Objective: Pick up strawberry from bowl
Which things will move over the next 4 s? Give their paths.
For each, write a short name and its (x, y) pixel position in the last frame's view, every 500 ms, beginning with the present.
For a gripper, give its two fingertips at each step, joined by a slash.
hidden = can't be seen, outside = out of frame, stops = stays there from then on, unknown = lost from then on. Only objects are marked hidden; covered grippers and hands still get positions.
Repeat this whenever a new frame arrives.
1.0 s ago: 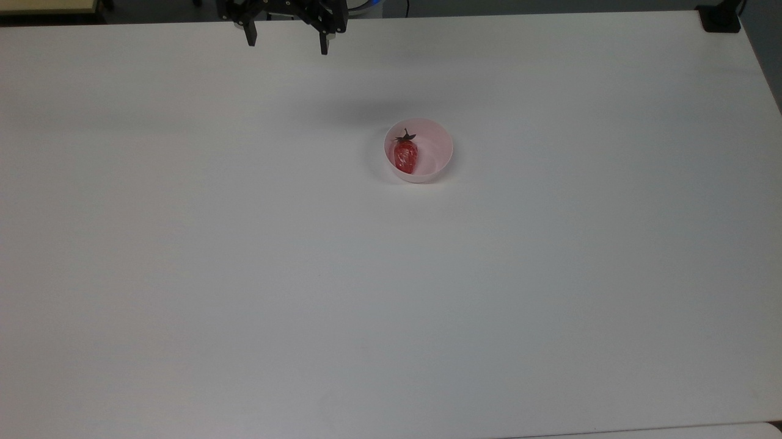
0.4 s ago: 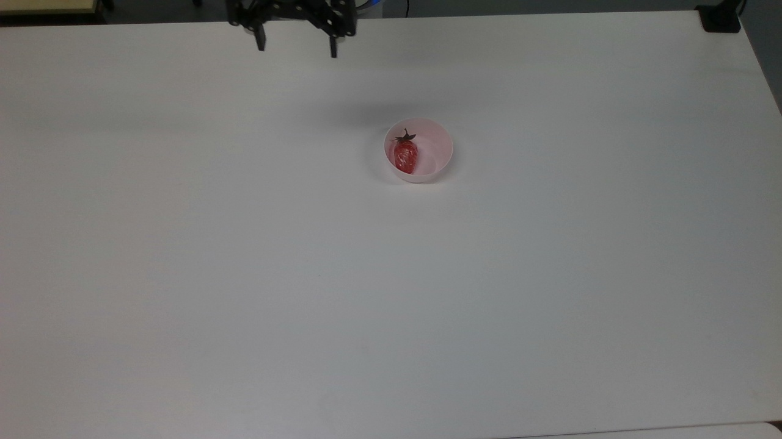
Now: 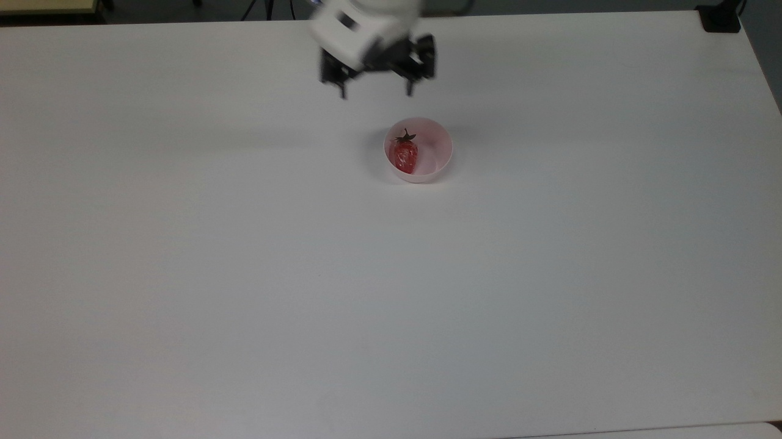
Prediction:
red strawberry: (406, 154) (406, 154) (406, 154) (415, 151) (417, 150) (376, 156) (253, 211) (233, 231) (233, 233)
black two-finger gripper: (343, 99)/(409, 95) (399, 143)/(447, 134) (399, 156)/(444, 145) (402, 155)/(426, 146) (403, 153)/(426, 144) (360, 159)/(387, 156) (238, 212)/(268, 216) (211, 225)/(264, 233) (234, 67)/(305, 74)

